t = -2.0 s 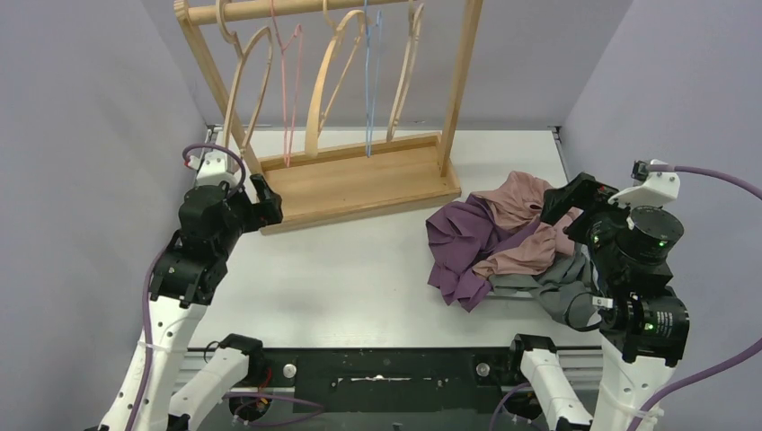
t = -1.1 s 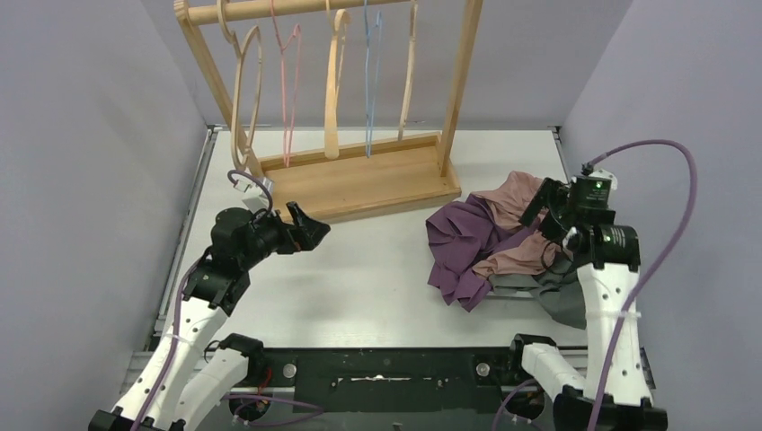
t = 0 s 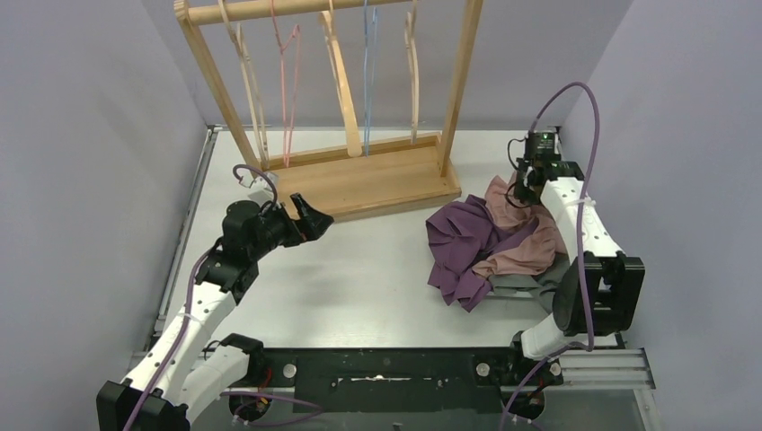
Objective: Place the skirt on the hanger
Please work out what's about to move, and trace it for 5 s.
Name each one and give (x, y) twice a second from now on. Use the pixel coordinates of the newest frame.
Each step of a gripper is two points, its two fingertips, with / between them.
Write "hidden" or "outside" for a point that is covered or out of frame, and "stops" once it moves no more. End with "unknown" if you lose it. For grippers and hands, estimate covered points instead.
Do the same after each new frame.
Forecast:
pink skirt: (524, 229) (536, 200) (543, 165) (471, 236) (438, 241) (387, 302) (387, 302) (387, 302) (387, 302) (384, 299) (377, 278)
robot's left gripper: (305, 223)/(331, 218) (299, 214)/(325, 208) (293, 210)/(320, 203) (278, 211)/(306, 199) (262, 215)/(288, 197) (255, 229)/(281, 208) (308, 234)/(325, 228) (362, 265)/(374, 263) (356, 261)/(364, 259) (354, 256)/(354, 256) (315, 232)/(315, 232)
robot's right gripper: (525, 196)/(525, 196) (577, 126)/(577, 126) (602, 78)/(602, 78) (494, 148)/(494, 148) (401, 171)/(401, 170) (364, 265)/(372, 259) (370, 251)/(391, 245) (392, 290)/(399, 289) (390, 298)/(400, 296) (387, 328)/(397, 324) (404, 275)/(404, 275)

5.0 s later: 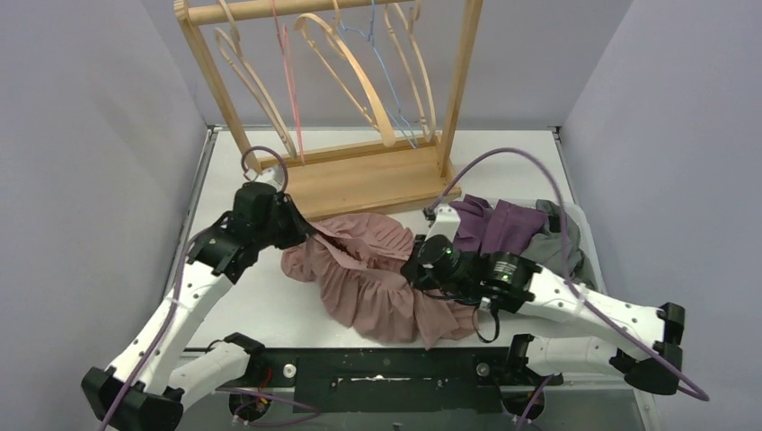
pink skirt: (376, 277) (353, 256) (335, 261) (357, 280) (363, 289) stops
blue wire hanger: (380, 68) (379, 68) (378, 68) (377, 68) (377, 68) (376, 68) (376, 68) (377, 67) (383, 63) (392, 85) (396, 164)
slim wooden hanger: (412, 67) (412, 67) (412, 67) (412, 67) (412, 67) (412, 66) (412, 63) (414, 59) (419, 56) (423, 56) (419, 60)
robot's left gripper: (313, 230)/(313, 230) (270, 202)/(270, 202) (263, 207)/(263, 207) (305, 259)/(308, 258) (288, 243)/(305, 237) (281, 219)/(298, 215) (283, 217)/(300, 215) (286, 216)/(303, 215) (287, 216)/(305, 215) (285, 216)/(303, 215) (272, 215)/(302, 219)
robot's right gripper: (405, 270)/(405, 270) (407, 215)/(407, 215) (403, 216)/(403, 216) (425, 260)/(428, 261) (425, 209)/(446, 209) (421, 97)/(432, 99) (393, 73)/(408, 74) (376, 77)/(393, 76) (387, 79)/(387, 79) (399, 77)/(399, 77) (417, 188)/(417, 187)

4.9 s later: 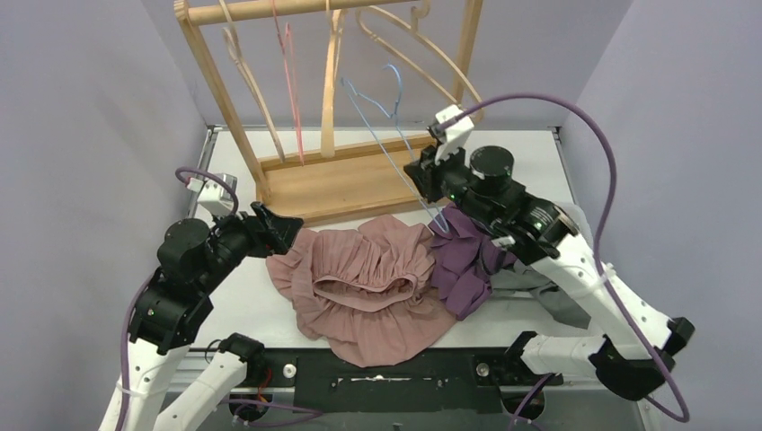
blue wire hanger: (394, 141) (398, 237) (387, 264) (383, 265) (383, 262) (383, 260) (415, 271) (411, 288) (406, 285) (405, 285) (394, 286)
wide wooden hanger: (331, 75) (345, 75) (347, 70) stops
robot's left gripper: (275, 217)/(300, 218) (288, 213)/(314, 232) (332, 226)/(342, 254) (343, 254)/(343, 255) (343, 254)/(343, 254) (338, 246)/(340, 252) (301, 247)/(315, 248) (315, 280)/(320, 278) (307, 284)/(318, 280) (314, 283)/(320, 281) (321, 285)/(321, 285)
robot's right gripper: (408, 165)/(408, 165) (419, 255)/(419, 254) (409, 274)/(409, 273) (406, 274)/(406, 273) (374, 260)/(380, 233) (358, 236)/(358, 236) (399, 255)/(399, 254) (396, 276)/(396, 275) (394, 271)/(394, 270) (393, 272)/(393, 271) (385, 274)/(385, 273)

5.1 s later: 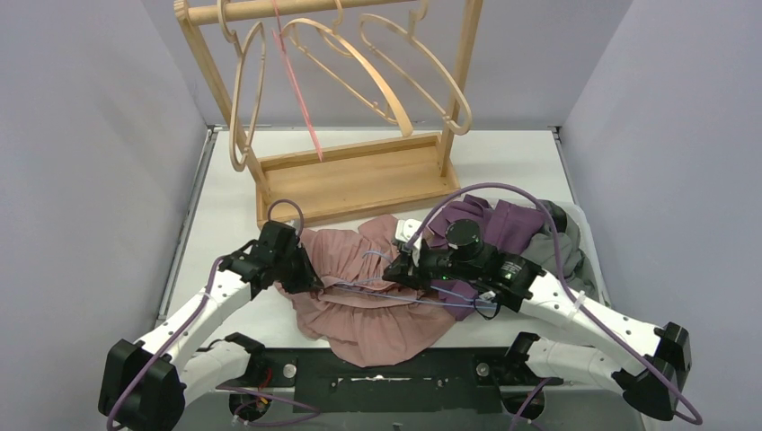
pink skirt: (363, 289) (365, 290) (365, 290) (363, 288) (364, 288) (364, 288) (361, 290) (344, 288) (332, 289) (333, 289) (336, 284)
blue wire hanger: (393, 286) (387, 277) (380, 271) (376, 267) (375, 266) (374, 265) (361, 261) (339, 247) (332, 235) (330, 236) (330, 245)
robot's left gripper: (321, 285)/(321, 285) (333, 264)/(333, 264) (342, 263)/(351, 260) (319, 235)/(334, 245) (338, 242)/(344, 258) (351, 251)/(352, 266) (346, 258)/(346, 258) (315, 245)/(316, 245) (304, 235)/(304, 235) (303, 236)/(304, 236) (301, 252)/(302, 252)
robot's right gripper: (383, 274)/(384, 274) (368, 268)/(368, 267) (362, 259)/(362, 258) (362, 251)/(362, 250) (361, 252)/(361, 252) (355, 256)/(356, 255) (359, 257)/(366, 243) (397, 241)/(415, 225) (374, 268)/(389, 262) (377, 261)/(383, 261) (413, 242)/(413, 242)

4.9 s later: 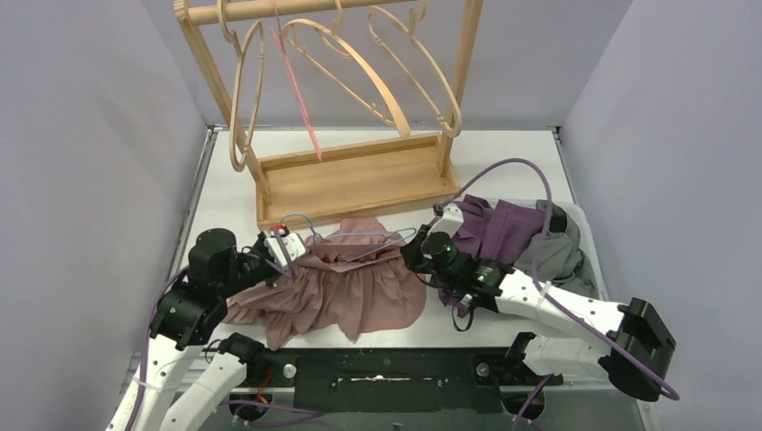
pink skirt: (337, 285) (332, 281) (331, 280) (337, 283) (340, 286) (340, 291) (355, 295) (382, 285) (426, 261) (441, 243) (459, 213)
blue wire hanger: (330, 245) (331, 246) (331, 246) (333, 246) (333, 247) (333, 251) (344, 248) (382, 222) (425, 207) (463, 196) (483, 148)
robot's left gripper: (301, 248)/(301, 248) (303, 251)/(303, 252) (306, 248)/(306, 248) (318, 246)/(318, 247) (320, 252)/(320, 252) (321, 254)/(321, 255) (319, 250)/(319, 251) (299, 227)/(313, 244) (278, 177)/(311, 195) (285, 160)/(318, 177) (288, 162)/(321, 178)
robot's right gripper: (406, 248)/(406, 248) (425, 228)/(425, 228) (402, 229)/(402, 229) (363, 233)/(363, 233) (379, 245)/(394, 226) (365, 256)/(370, 243) (380, 252)/(380, 251) (413, 238)/(413, 238) (446, 222)/(446, 221) (475, 214)/(476, 214) (494, 169)/(495, 169)

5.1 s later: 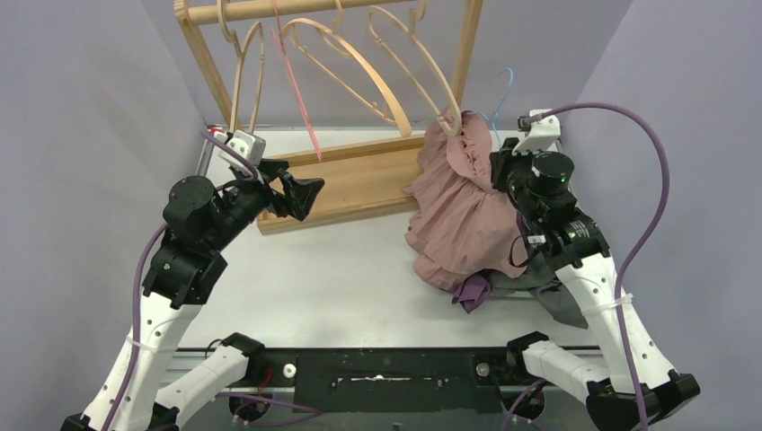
pink skirt: (464, 205) (458, 161) (460, 119) (455, 125) (452, 121) stops
blue wire hanger: (487, 133) (462, 79) (461, 42) stops
purple skirt: (479, 246) (479, 246) (479, 246) (479, 246) (479, 246) (479, 246) (482, 244) (491, 233) (472, 217) (411, 236) (379, 265)
wide wooden hanger: (349, 70) (349, 70) (348, 71) (345, 75) (336, 75) (332, 75) stops
robot's left gripper: (289, 162)/(321, 178) (288, 162)/(320, 179) (291, 166)/(323, 182) (293, 172)/(324, 187) (295, 193)/(326, 204) (303, 218)/(330, 224) (305, 216)/(332, 222) (303, 212)/(331, 216) (298, 206)/(326, 208) (287, 207)/(317, 207) (299, 232)/(323, 228)
robot's right gripper: (494, 154)/(494, 154) (475, 102)/(475, 102) (470, 59)/(471, 59) (460, 74)/(484, 70) (516, 138)/(553, 145) (495, 221)/(528, 234) (526, 229)/(526, 230) (569, 175)/(569, 175) (517, 124)/(517, 124) (384, 190)/(385, 189) (363, 244)/(390, 235)

